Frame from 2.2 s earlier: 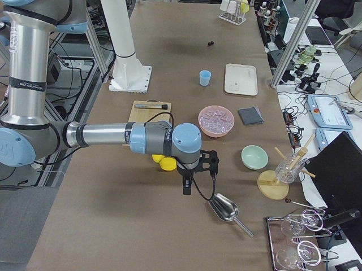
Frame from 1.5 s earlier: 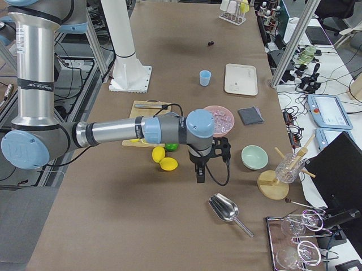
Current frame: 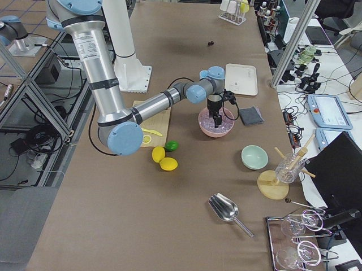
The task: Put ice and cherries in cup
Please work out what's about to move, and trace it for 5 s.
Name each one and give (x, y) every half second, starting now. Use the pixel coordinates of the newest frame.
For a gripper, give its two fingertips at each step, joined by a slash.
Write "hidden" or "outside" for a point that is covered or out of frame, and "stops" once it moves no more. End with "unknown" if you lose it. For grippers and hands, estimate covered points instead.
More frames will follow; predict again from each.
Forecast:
clear ice cube: (215, 126) (215, 126) (215, 126) (215, 114) (216, 92) (217, 71) (213, 72) (209, 73) (206, 74) hidden hidden
robot's right gripper: (211, 118)/(216, 127) (211, 122)/(215, 130) (212, 124)/(215, 129) (213, 122)/(215, 125) (219, 94)/(221, 97) (216, 70)/(216, 72) (212, 69)/(213, 71) (210, 69)/(211, 72) (205, 70)/(205, 73) stops

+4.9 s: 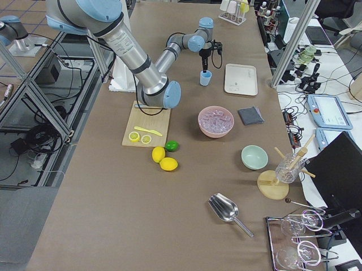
clear ice cube: (206, 124) (206, 124) (206, 124) (206, 124) (206, 124) (206, 124) (206, 124) (207, 120) (210, 111) (212, 102) (213, 93)
robot's right gripper: (204, 68)/(205, 72) (207, 68)/(208, 75) (216, 97)/(220, 105) (214, 114)/(218, 121) (209, 119)/(213, 125) (206, 121)/(210, 126) (204, 122)/(208, 127) (205, 124)/(208, 128) (206, 125)/(208, 128) (211, 115)/(213, 118) (213, 84)/(214, 86)

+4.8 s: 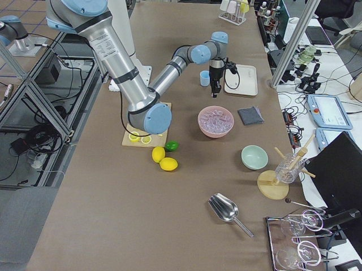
clear ice cube: (213, 96) (212, 88) (210, 80) (208, 72) hidden hidden hidden hidden hidden hidden hidden
robot's left gripper: outside outside outside outside outside (214, 7)/(213, 11) (214, 31)/(213, 37) (215, 38)/(214, 43) (213, 40)/(212, 44) stops
robot's right gripper: (213, 96)/(214, 98) (211, 70)/(211, 72) (209, 65)/(209, 68) (208, 69)/(208, 71) (207, 65)/(208, 74) (218, 82)/(222, 93) (230, 122)/(236, 138) (223, 160)/(229, 180) (216, 170)/(221, 192) stops

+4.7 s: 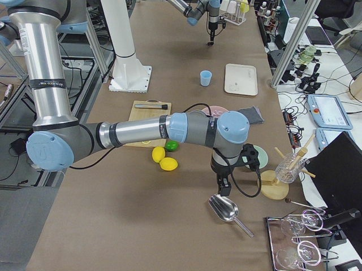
dark cherries: (210, 43) (214, 46) (217, 49) (213, 57) (207, 67) hidden hidden hidden hidden hidden hidden
robot's left gripper: (211, 43)/(211, 44) (216, 43)/(216, 44) (218, 47)/(219, 48) (215, 56)/(216, 57) (205, 65)/(207, 67) (203, 64)/(205, 68) (206, 51)/(210, 56) (216, 22)/(218, 26) (205, 0)/(205, 4) outside outside
robot's right gripper: (216, 170)/(221, 192) (215, 171)/(220, 193) (217, 171)/(220, 193) (220, 167)/(221, 189) (220, 165)/(221, 187) (219, 165)/(220, 187) (219, 165)/(220, 187) (218, 165)/(219, 187) (217, 165)/(218, 187) (216, 165)/(217, 187) (212, 166)/(213, 188)

